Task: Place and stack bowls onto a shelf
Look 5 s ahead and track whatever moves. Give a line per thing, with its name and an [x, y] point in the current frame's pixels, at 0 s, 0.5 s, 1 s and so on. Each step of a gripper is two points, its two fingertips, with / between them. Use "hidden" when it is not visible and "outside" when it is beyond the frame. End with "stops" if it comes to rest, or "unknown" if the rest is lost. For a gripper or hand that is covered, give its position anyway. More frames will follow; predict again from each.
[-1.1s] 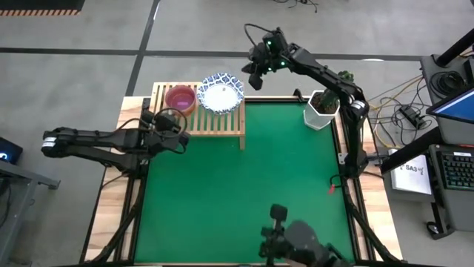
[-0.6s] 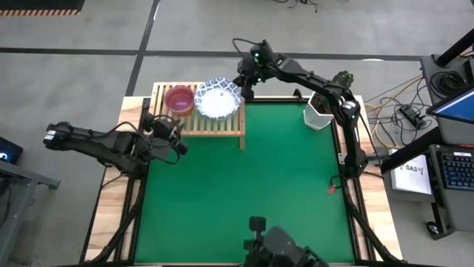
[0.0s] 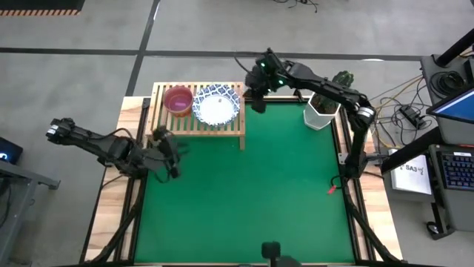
robot's left gripper: [188, 141]/[190, 145] [193, 163]/[192, 167] [179, 153]/[179, 157] [181, 153]/[181, 157] stops
robot's right gripper: [242, 96]/[242, 96] [260, 130]/[260, 130] [277, 141]/[277, 141] [286, 144]/[286, 144] [295, 145]/[295, 145] [301, 148]/[301, 148] [304, 160]/[304, 160] [300, 162]/[300, 162] stops

